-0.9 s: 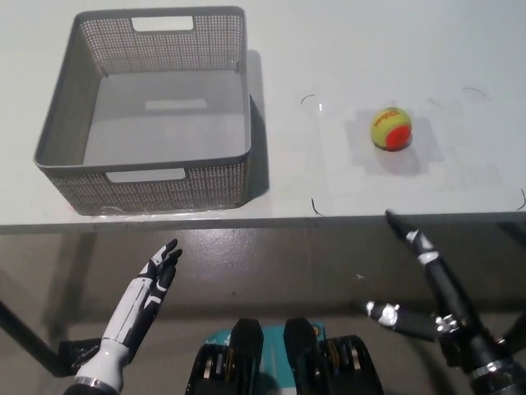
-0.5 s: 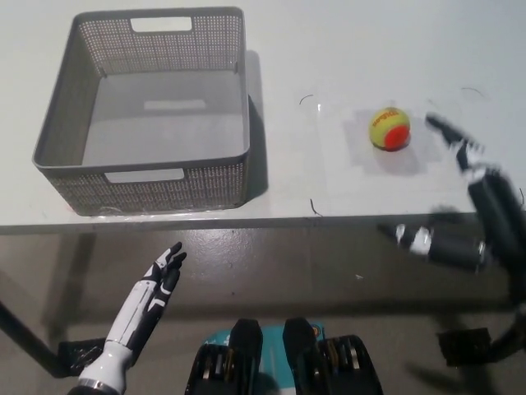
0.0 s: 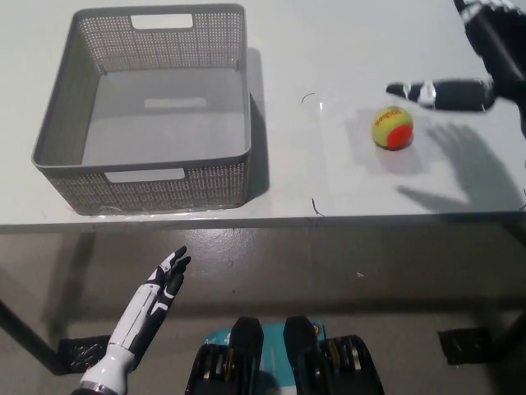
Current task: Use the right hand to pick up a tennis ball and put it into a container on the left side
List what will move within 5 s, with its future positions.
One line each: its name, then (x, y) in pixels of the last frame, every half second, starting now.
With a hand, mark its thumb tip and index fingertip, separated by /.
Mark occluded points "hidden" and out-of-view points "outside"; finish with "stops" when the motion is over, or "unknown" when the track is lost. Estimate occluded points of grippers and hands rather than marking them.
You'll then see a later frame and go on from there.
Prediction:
yellow and orange tennis ball: (392, 128) (392, 128) (392, 128) (392, 128) (392, 128) (392, 128) (392, 129) (391, 126) (396, 100) hidden hidden
right robot hand: (386, 89)/(440, 0) (390, 52)/(427, 0) (379, 91)/(410, 33) (377, 126)/(403, 72) (376, 143)/(395, 88) (374, 150)/(394, 99) (368, 152)/(386, 108) (374, 136)/(384, 106) (377, 110)/(388, 79) (327, 21)/(341, 15) (215, 0)/(227, 0)

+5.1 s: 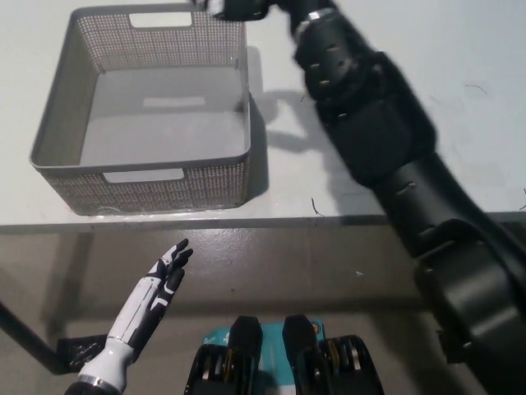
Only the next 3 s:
yellow and orange tennis ball: hidden (154, 93) (168, 123) (180, 135) stops
left robot hand: (182, 269)/(192, 250) (183, 270)/(193, 250) (185, 266)/(196, 245) (188, 264)/(199, 244) (189, 268)/(200, 248) (188, 277)/(198, 258) (186, 291)/(197, 271)
right robot hand: (190, 0)/(201, 0) (145, 93)/(148, 47) (138, 121)/(147, 52) (128, 84)/(147, 20) (182, 62)/(236, 0) (313, 168)/(369, 87) (372, 300)/(423, 221)

